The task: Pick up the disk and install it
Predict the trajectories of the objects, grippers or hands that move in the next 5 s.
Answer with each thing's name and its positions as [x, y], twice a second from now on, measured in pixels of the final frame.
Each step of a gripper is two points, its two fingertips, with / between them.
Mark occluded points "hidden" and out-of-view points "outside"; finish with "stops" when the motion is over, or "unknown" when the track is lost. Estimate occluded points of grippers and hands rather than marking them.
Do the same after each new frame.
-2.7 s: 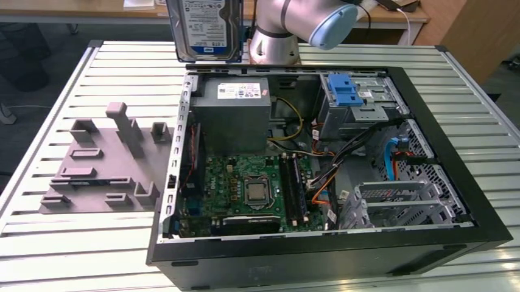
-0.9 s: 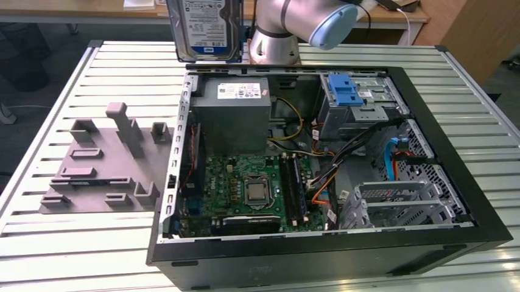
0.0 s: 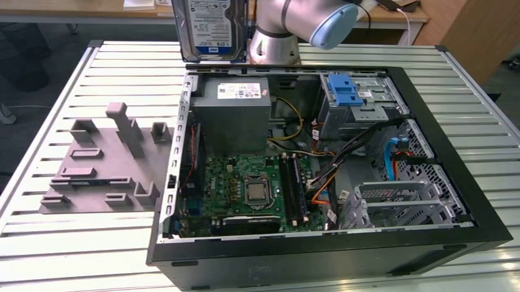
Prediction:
hard disk in blue caddy: [210, 15] [212, 15] [213, 15] [215, 15] [217, 15] [219, 15] [220, 15] [222, 15] [224, 15] [226, 15] [236, 15]

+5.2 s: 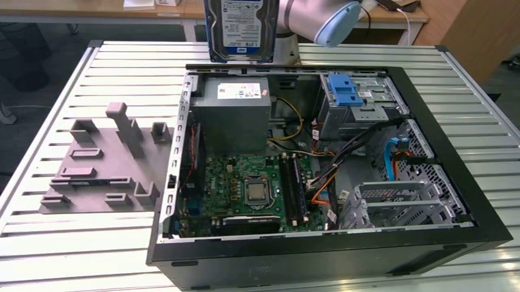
hard disk in blue caddy: [241, 15] [241, 17] [242, 18] [244, 18] [247, 18] [250, 18] [254, 18] [255, 19] [255, 19] [259, 19] [266, 19]
gripper: outside outside outside outside outside outside outside outside outside/[235, 0] outside/[244, 0] outside/[246, 1]

